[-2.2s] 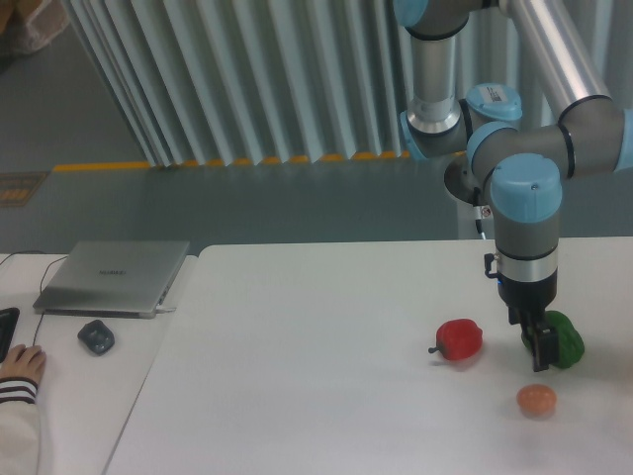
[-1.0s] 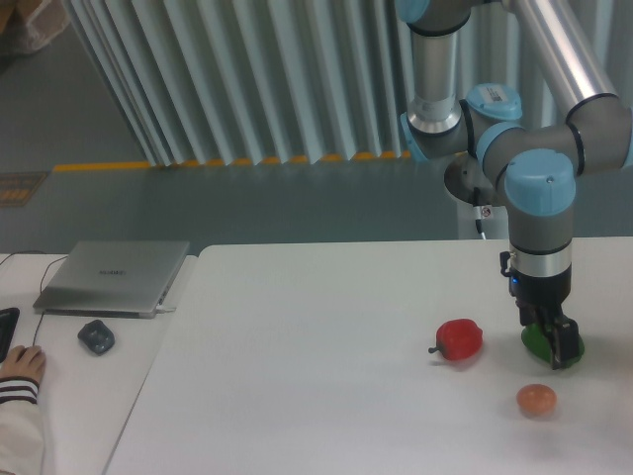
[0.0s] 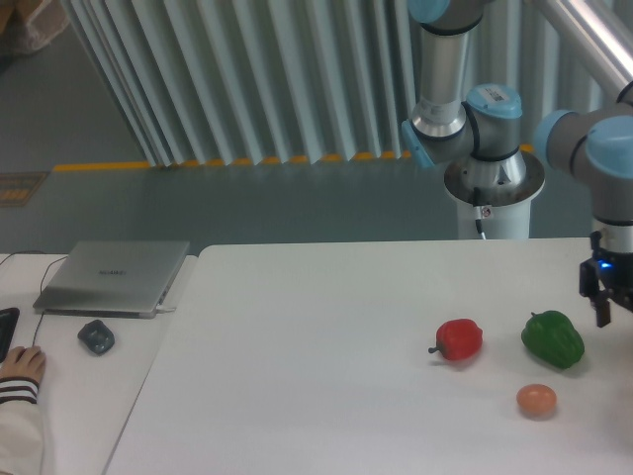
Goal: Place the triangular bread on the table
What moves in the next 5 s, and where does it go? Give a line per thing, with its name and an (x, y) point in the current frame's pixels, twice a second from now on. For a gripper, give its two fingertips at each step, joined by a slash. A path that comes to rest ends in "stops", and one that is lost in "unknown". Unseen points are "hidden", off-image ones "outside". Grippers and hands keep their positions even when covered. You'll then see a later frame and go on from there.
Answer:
gripper: outside/(615, 323) outside outside outside outside outside outside outside outside outside (613, 327)/(585, 312)

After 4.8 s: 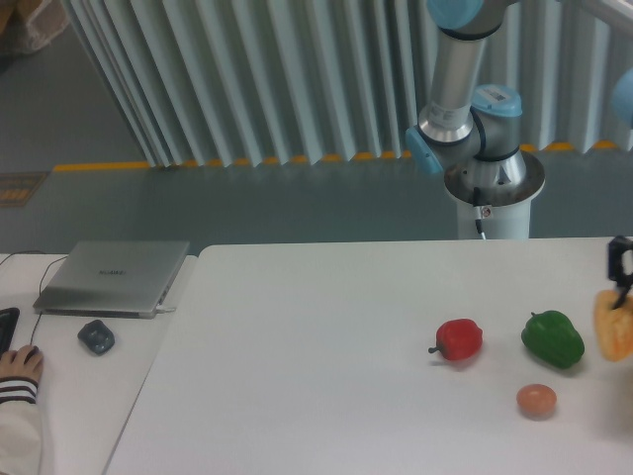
triangular bread: (619, 325) (575, 352) (539, 390) (516, 397) (499, 400) (491, 403) (478, 412) (462, 423) (453, 428) stops
brown egg: (536, 400) (536, 400) hidden hidden (523, 400) stops
gripper: outside/(611, 303) (593, 350)/(563, 337) (541, 390)/(514, 378) (516, 395)/(490, 384) (513, 395)/(487, 385) (518, 385)/(495, 376) (491, 408)/(467, 400) (491, 409)/(455, 395) (508, 408)/(452, 387) (549, 390)/(504, 360) (554, 390)/(517, 354)

